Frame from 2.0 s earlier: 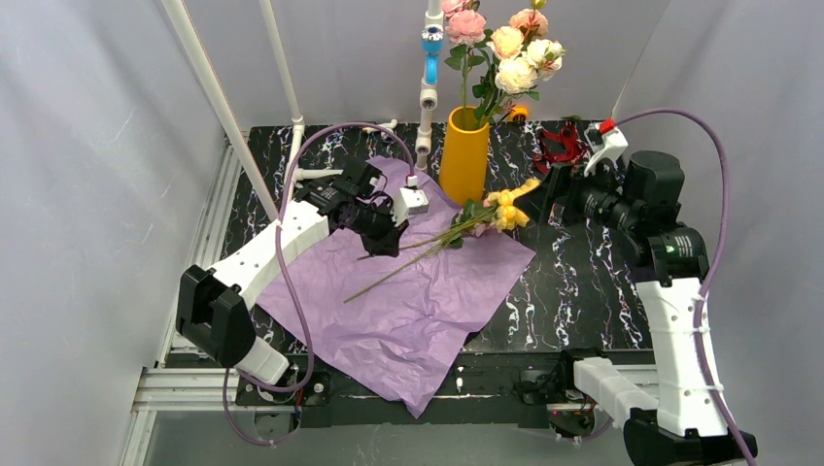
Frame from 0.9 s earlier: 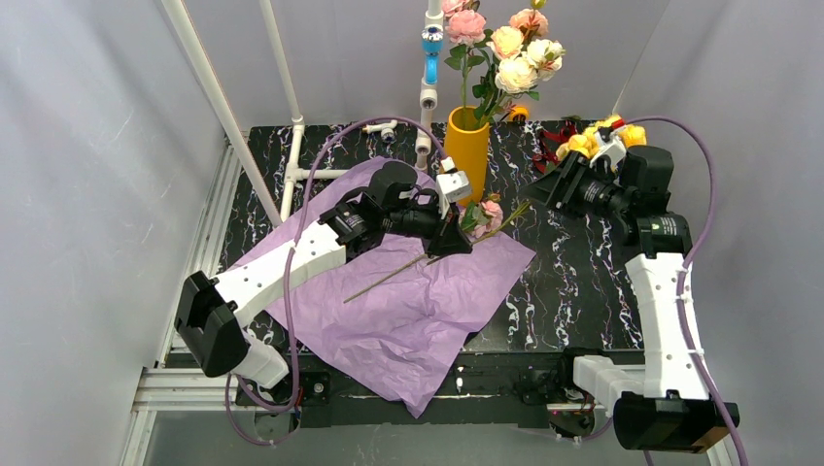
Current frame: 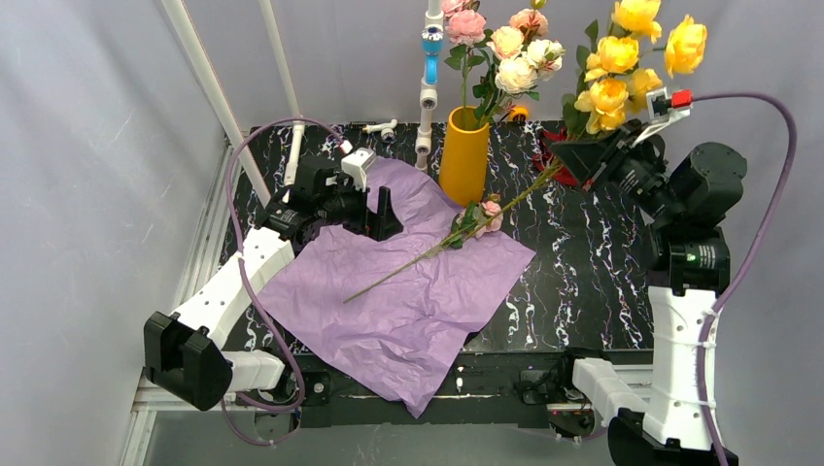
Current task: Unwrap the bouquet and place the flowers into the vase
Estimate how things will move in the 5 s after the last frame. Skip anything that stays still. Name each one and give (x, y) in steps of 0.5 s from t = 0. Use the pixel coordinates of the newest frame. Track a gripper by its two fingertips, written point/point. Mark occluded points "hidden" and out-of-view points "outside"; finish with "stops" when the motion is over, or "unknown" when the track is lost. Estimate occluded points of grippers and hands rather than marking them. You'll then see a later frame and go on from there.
yellow rose stem: (603, 103) (587, 51) (512, 40) (482, 52) (464, 72) (458, 81) stops
pink rose stem: (439, 245) (439, 245) (439, 245) (439, 245) (439, 245) (439, 245) (439, 245) (441, 242) (445, 235) (468, 205) (496, 170)
robot's left gripper: (376, 214)/(403, 228) (374, 218)/(401, 231) (374, 215)/(401, 228) (373, 214)/(400, 228) (378, 215)/(401, 233) (395, 231)/(407, 259) (424, 248)/(429, 266) (430, 252)/(434, 260) (443, 242)/(443, 242) (479, 195)/(480, 195) (497, 197)/(497, 197)
robot's right gripper: (556, 141)/(557, 140) (565, 56)/(566, 55) (498, 27)/(499, 26) (480, 41)/(481, 41) (455, 88)/(482, 76) (462, 85)/(499, 71) (488, 105)/(528, 87) (509, 145)/(551, 131) (502, 176)/(539, 164) (488, 192)/(517, 181) (489, 175)/(503, 172)

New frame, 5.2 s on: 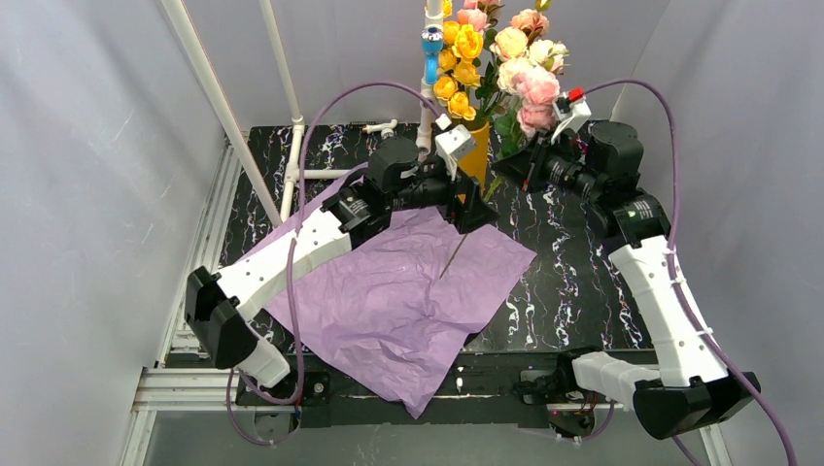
pink rose stem: (507, 157) (523, 98) (535, 46) (521, 48) (507, 56) (498, 65) (501, 68) (506, 71) (499, 71) (482, 86) (479, 96)
robot's left gripper: (482, 187)/(499, 214) (391, 172)/(419, 191) (386, 181)/(414, 200) (385, 184)/(413, 203) (381, 187)/(409, 206) (378, 190)/(407, 209) (375, 195)/(403, 212) (374, 195)/(403, 212) (372, 194)/(400, 210) (369, 193)/(398, 209) (362, 198)/(391, 214)
robot's right gripper: (496, 163)/(497, 162) (527, 82)/(528, 81) (533, 30)/(534, 30) (520, 21)/(521, 20) (500, 60)/(502, 59) (480, 91)/(497, 85) (479, 114)/(505, 105) (488, 91)/(513, 86) (484, 96)/(484, 96) (472, 120)/(477, 119) (470, 117)/(493, 110)

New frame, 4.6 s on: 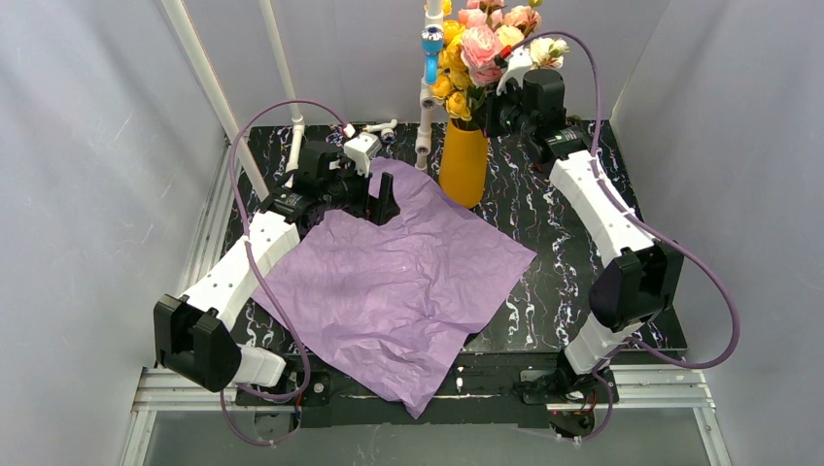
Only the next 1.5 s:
pink rose stem: (478, 90) (479, 98) (481, 106) (483, 113)
robot's left gripper: (370, 193)/(399, 210) (364, 197)/(393, 213) (353, 207)/(381, 224) (314, 258)/(346, 272)
robot's right gripper: (474, 113)/(475, 113) (469, 121)/(487, 116) (477, 141)/(513, 126) (494, 216)/(528, 198)

